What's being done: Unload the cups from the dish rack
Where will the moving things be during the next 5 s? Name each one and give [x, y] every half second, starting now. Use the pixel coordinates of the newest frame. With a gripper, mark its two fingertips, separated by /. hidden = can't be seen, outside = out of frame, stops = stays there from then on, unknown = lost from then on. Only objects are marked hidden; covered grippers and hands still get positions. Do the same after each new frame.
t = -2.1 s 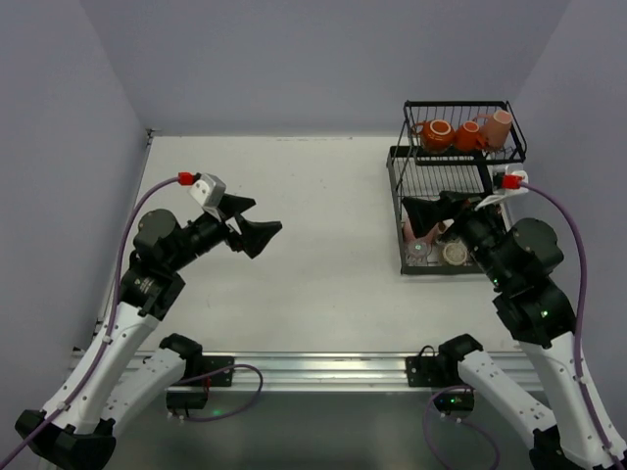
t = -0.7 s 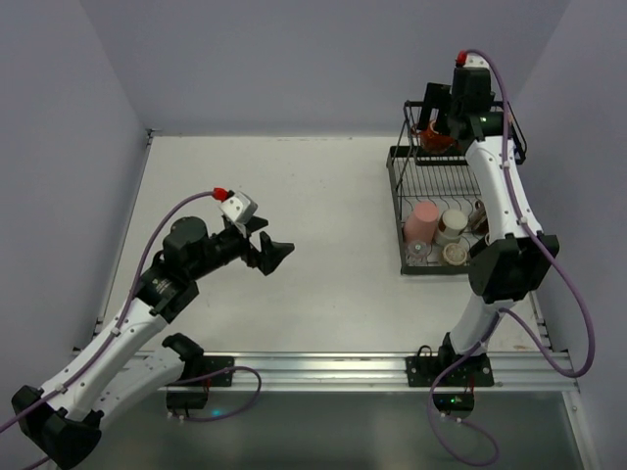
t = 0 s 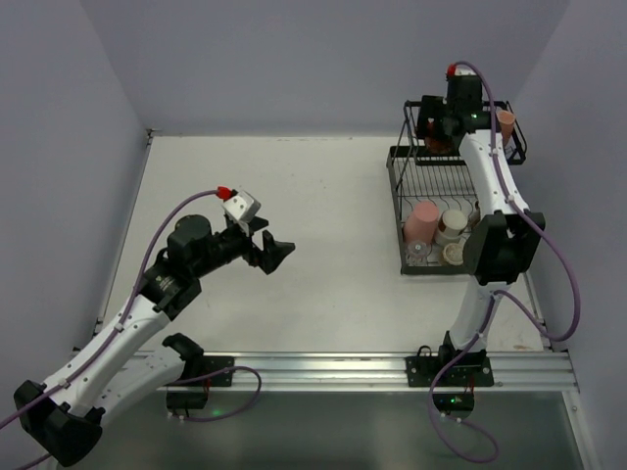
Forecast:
round red-orange mug with black interior: [436, 136] [436, 136] [447, 111] [348, 178] [335, 181] [324, 187] [308, 191] [254, 183] [215, 193] [205, 196] [203, 198]
robot's left gripper: [268, 222]/[293, 245] [269, 222]/[295, 245] [279, 213]/[303, 233] [308, 196]/[318, 211] [322, 198]/[329, 209] [325, 200]/[330, 207] [321, 203]/[321, 204] [265, 188]/[266, 188] [229, 197]/[231, 196] [219, 200]/[220, 199] [208, 202]/[220, 199]
robot's right gripper: [424, 135]/[458, 138] [425, 132]/[457, 134] [431, 104]/[466, 110] [340, 173]/[352, 180] [326, 175]/[327, 184] [317, 186]/[319, 195] [310, 192]/[311, 202] [315, 211]/[325, 218] [305, 248]/[326, 245] [311, 251]/[334, 245] [314, 247]/[339, 240]

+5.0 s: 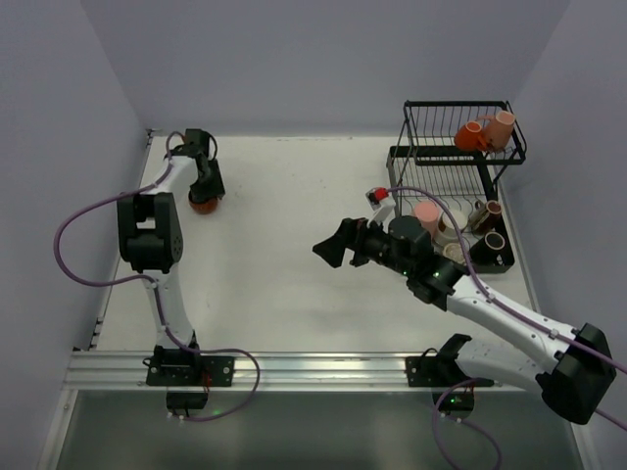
robot's left gripper: [208, 202]/[220, 199] [188, 177]/[220, 168] [248, 194]/[276, 206] [279, 224]/[303, 250] stops
robot's right gripper: [314, 247]/[339, 240] [337, 204]/[352, 199] [451, 119]/[466, 124] [463, 113]/[488, 121] [463, 125]/[490, 133] [461, 125]/[488, 132] [465, 122]/[480, 125] [451, 110]/[475, 116] [461, 121]/[490, 128] [449, 125]/[481, 133] [448, 134]/[472, 138]

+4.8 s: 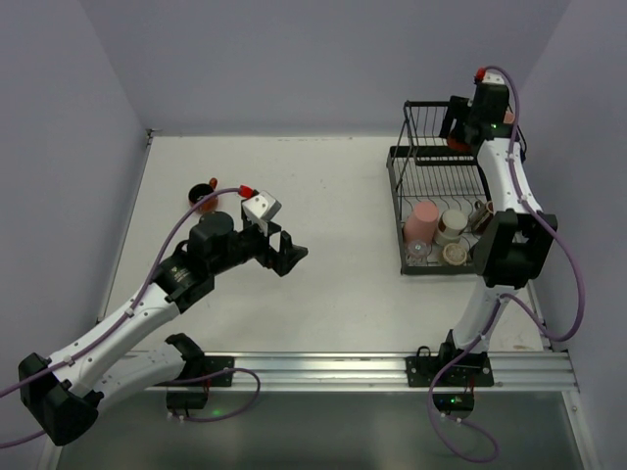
small orange cup: [460, 137] [459, 135] [450, 123] [393, 162] [362, 183] [357, 180] [338, 176] [282, 191] [244, 201] [238, 200] [236, 197]
robot's left gripper: [281, 227]/[306, 250] [281, 227]/[306, 250] [290, 218]/[315, 239] [337, 190]/[354, 206] [352, 181]/[366, 193] [359, 184]/[363, 188] [351, 182]/[351, 183] [277, 183]/[277, 183] [253, 200]/[253, 200] [240, 201]/[248, 202] [228, 189]/[255, 192]
robot's right gripper: [447, 132]/[475, 137] [446, 132]/[470, 136] [445, 107]/[468, 115] [396, 141]/[409, 149] [352, 174]/[359, 178] [350, 169]/[352, 176] [346, 171]/[349, 180] [346, 193]/[359, 198] [332, 219]/[352, 217] [332, 220]/[352, 217] [339, 214]/[362, 209]

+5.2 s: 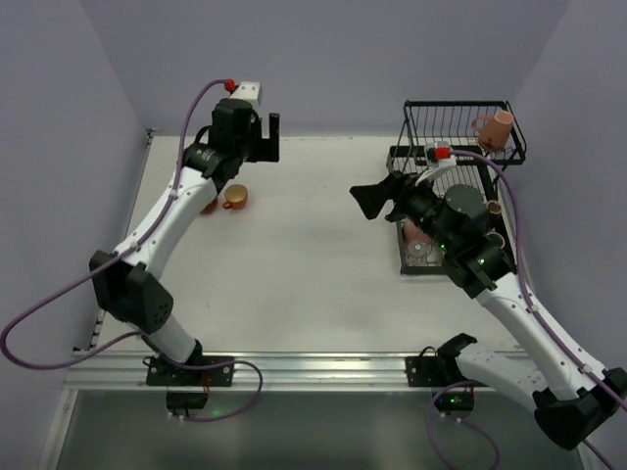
pink mug with handle: [496, 130] [496, 130] [496, 130] [495, 131] [492, 132] [492, 132] [492, 132] [489, 132] [484, 132] [471, 125] [462, 124]
robot's left gripper: [239, 145]/[275, 148] [267, 208]/[294, 225] [280, 228]/[305, 254] [279, 227]/[306, 253] [281, 228]/[308, 253] [282, 229]/[309, 253] [282, 229]/[309, 253] [281, 228]/[308, 251] [281, 228]/[308, 250] [295, 223]/[321, 244] [346, 181]/[371, 197]
robot's right gripper: [353, 188]/[380, 183] [475, 122]/[507, 137] [487, 110]/[518, 124] [484, 111]/[514, 125] [482, 114]/[510, 127] [477, 118]/[510, 132] [481, 117]/[514, 130] [487, 113]/[509, 121] [491, 110]/[510, 117] [485, 96]/[500, 107] [470, 109]/[480, 122]

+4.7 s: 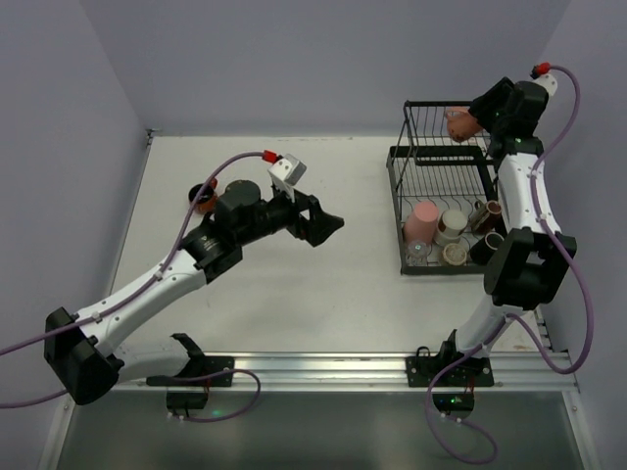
pink mug with handle: [464, 123] [461, 124] [456, 118] [446, 122] [430, 125] [355, 118] [295, 138] [269, 189] stops
robot's left gripper: [317, 202]/[342, 221] [365, 167]/[389, 181] [401, 127]/[424, 142] [416, 122]/[437, 134] [423, 125]/[434, 131] [406, 138]/[409, 140] [291, 137]/[294, 137] [273, 195]/[276, 195] [269, 192]/[280, 194] [263, 185]/[286, 189] [265, 150]/[297, 157]
robot's right gripper: [476, 101]/[490, 113] [475, 107]/[482, 122] [471, 102]/[472, 117] [465, 102]/[463, 115] [446, 108]/[443, 120] [437, 106]/[432, 124] [398, 128]/[411, 137] [383, 180]/[404, 180] [379, 195]/[404, 196] [404, 201]/[435, 207] [412, 202]/[446, 212]

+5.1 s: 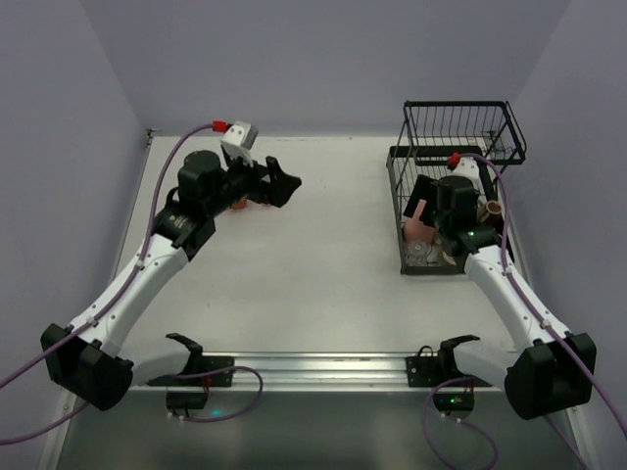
tall pink tumbler: [421, 224] [421, 224] [420, 219] [403, 184] [349, 204] [323, 191] hidden [197, 231] [196, 226] stops
robot's left gripper: [269, 169]/[299, 180] [274, 211]/[299, 223] [284, 208]/[306, 220] [312, 210]/[326, 222] [329, 211]/[336, 217] [323, 202]/[323, 202] [235, 233]/[236, 233] [210, 239]/[211, 239] [199, 229]/[215, 229] [188, 222]/[217, 222] [202, 182]/[241, 182]
robot's right gripper: [412, 202]/[446, 211] [413, 211]/[443, 218] [420, 205]/[443, 211] [405, 178]/[423, 181] [367, 195]/[374, 197] [364, 203]/[378, 207] [369, 210]/[389, 212] [369, 217]/[390, 215] [366, 219]/[387, 218] [365, 221]/[387, 219] [379, 219]/[405, 221]

